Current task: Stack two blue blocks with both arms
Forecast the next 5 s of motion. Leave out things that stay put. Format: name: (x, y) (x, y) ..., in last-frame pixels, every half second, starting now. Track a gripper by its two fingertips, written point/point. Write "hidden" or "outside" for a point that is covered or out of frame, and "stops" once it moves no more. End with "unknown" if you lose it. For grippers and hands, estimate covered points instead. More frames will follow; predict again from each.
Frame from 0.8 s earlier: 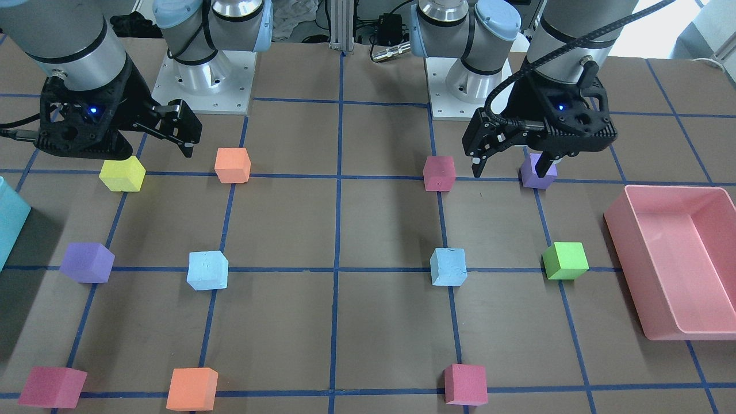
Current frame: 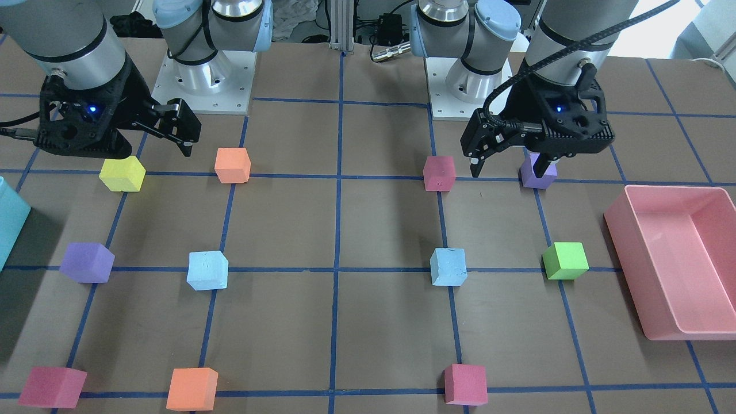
light blue block: (207, 270) (207, 270) (207, 270) (207, 270) (207, 270) (207, 270) (234, 280) (272, 293) (308, 306) (331, 319) (331, 319)
robot's left gripper: (532, 176)/(476, 175) (532, 175)/(477, 174) (527, 166)/(473, 165) (529, 165)/(474, 164) (527, 167)/(473, 165) (507, 178)/(453, 175) (489, 206)/(437, 202) (476, 240)/(430, 238) (474, 258)/(430, 256) (480, 267)/(437, 265) (474, 270)/(433, 269)
robot's right gripper: (188, 152)/(127, 148) (189, 163)/(129, 158) (195, 207)/(139, 204) (211, 246)/(160, 249) (225, 252)/(180, 255) (229, 267)/(187, 270) (218, 282)/(192, 283) (260, 297)/(232, 296) (321, 305)/(296, 303) (343, 319)/(318, 318) (346, 321)/(317, 319)

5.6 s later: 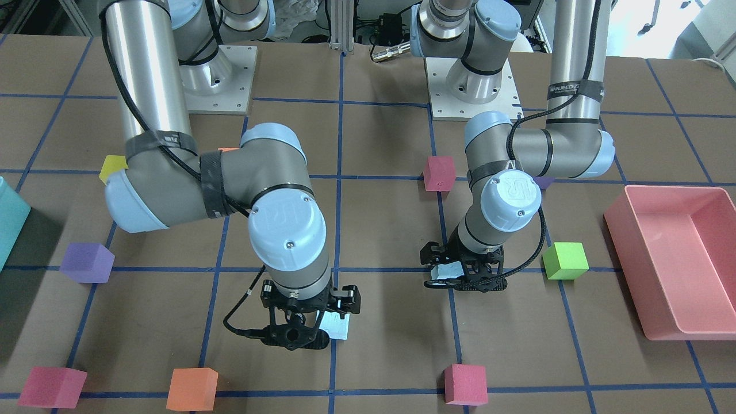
light blue block: (449, 267) (448, 268) (442, 275) (412, 299) (381, 303) (349, 306) (331, 308) stops
robot's left gripper: (469, 272)/(429, 272) (459, 278)/(434, 278) (451, 286)/(425, 286) (407, 308)/(377, 306) (358, 323)/(330, 323) (346, 319)/(318, 318) (344, 318)/(317, 316) (351, 317)/(309, 315) (381, 304)/(327, 301) (484, 253)/(425, 250) (531, 185)/(474, 185)
robot's right gripper: (340, 314)/(291, 310) (265, 277)/(211, 269) (212, 209)/(157, 207) (193, 170)/(137, 169) (184, 145)/(124, 144) (183, 142)/(122, 140) (177, 140)/(116, 137) (173, 141)/(112, 137) (173, 139)/(111, 136) (175, 134)/(113, 130) (177, 131)/(115, 128)

